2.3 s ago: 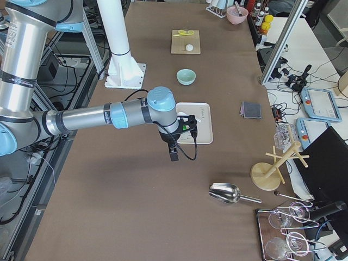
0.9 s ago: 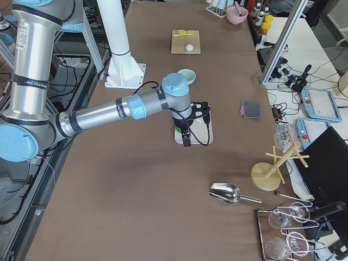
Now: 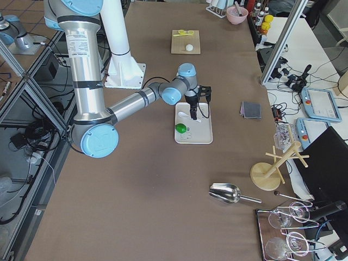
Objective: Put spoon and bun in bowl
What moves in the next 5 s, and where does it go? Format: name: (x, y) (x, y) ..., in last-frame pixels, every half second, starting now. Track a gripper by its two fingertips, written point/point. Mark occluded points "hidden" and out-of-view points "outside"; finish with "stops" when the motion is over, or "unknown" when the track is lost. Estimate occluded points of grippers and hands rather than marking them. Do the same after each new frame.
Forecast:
white spoon: (189, 116) (189, 116) (189, 116) (189, 116) (193, 101) (196, 87) (192, 83) (188, 79) (188, 79) (189, 79) hidden
robot's left gripper: outside outside outside outside outside outside/(195, 0) outside/(195, 1) outside/(196, 1) (201, 1)/(196, 4) (198, 14)/(195, 17) (193, 29)/(191, 32)
robot's right gripper: (196, 108)/(195, 119) (193, 111)/(192, 122) (193, 113)/(192, 120) (194, 114)/(193, 117) (196, 105)/(195, 106) (197, 85)/(196, 86) (191, 76)/(191, 76) (191, 74)/(190, 76) (198, 67)/(192, 76) (205, 72)/(201, 82) (209, 88)/(209, 100)

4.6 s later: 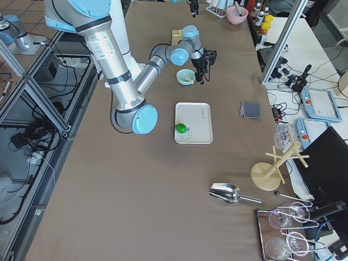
white bun: hidden hidden (189, 47) (189, 47) (189, 50) (189, 56) (187, 64) (186, 72) (186, 76) stops
robot's left gripper: (197, 16)/(194, 19) (193, 31)/(190, 35) (190, 42)/(187, 46) (190, 46)/(188, 50) (190, 47)/(189, 48) (192, 52)/(191, 53) (187, 66)/(187, 67) (186, 68)/(186, 70) (186, 62)/(185, 66) (195, 39)/(194, 45) (199, 11)/(196, 16)
robot's right gripper: (206, 74)/(202, 84) (209, 91)/(209, 104) (206, 112)/(210, 126) (204, 117)/(208, 131) (204, 117)/(208, 132) (199, 129)/(201, 145) (196, 135)/(197, 152) (195, 136)/(196, 152) (191, 141)/(191, 157) (183, 149)/(182, 165) (180, 154)/(179, 171)

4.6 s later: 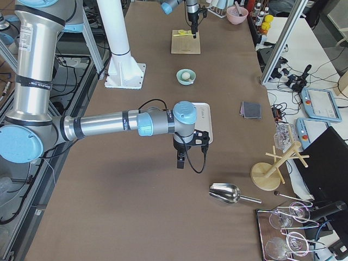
robot's left gripper: (196, 34)/(195, 40) (200, 7)/(196, 12) outside outside stops
robot's right gripper: (182, 150)/(181, 166) (179, 155)/(179, 173) (177, 161)/(178, 179) (177, 160)/(178, 179) (178, 160)/(178, 178) (178, 160)/(178, 178) (178, 159)/(178, 178) (178, 158)/(179, 176) (177, 155)/(178, 174) (175, 157)/(176, 175) (173, 159)/(172, 177)

